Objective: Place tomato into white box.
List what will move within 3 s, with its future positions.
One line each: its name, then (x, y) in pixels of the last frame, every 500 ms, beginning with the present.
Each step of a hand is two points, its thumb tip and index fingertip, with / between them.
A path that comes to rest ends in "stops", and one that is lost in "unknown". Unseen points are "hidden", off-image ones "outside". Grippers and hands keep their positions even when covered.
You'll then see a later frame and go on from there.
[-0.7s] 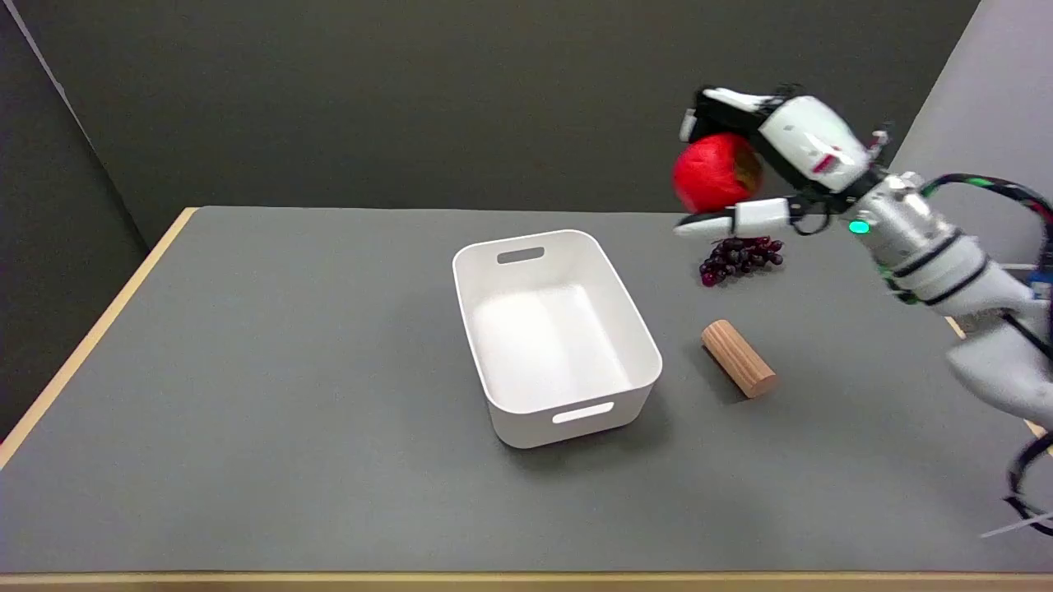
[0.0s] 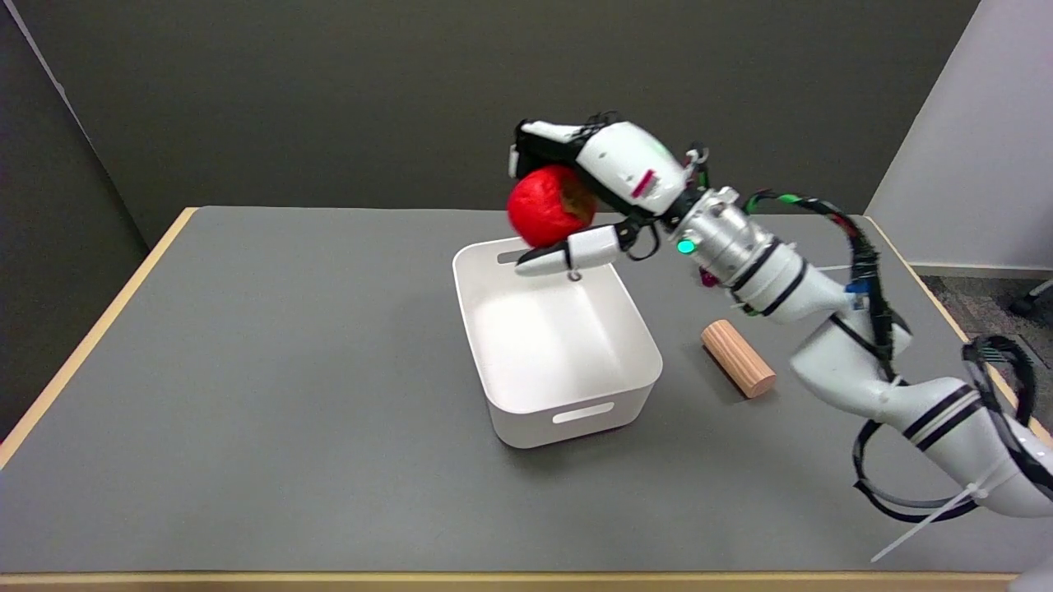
red tomato: (551, 206) (517, 247) (528, 287) (539, 326) (543, 362) (534, 381) (528, 381)
white five-fingered robot hand: (518, 266)/(513, 173) (485, 304)/(479, 215) (499, 299)/(484, 215) (512, 294)/(489, 215) (521, 279)/(495, 196) (566, 226)/(545, 131) (630, 173)/(615, 77)

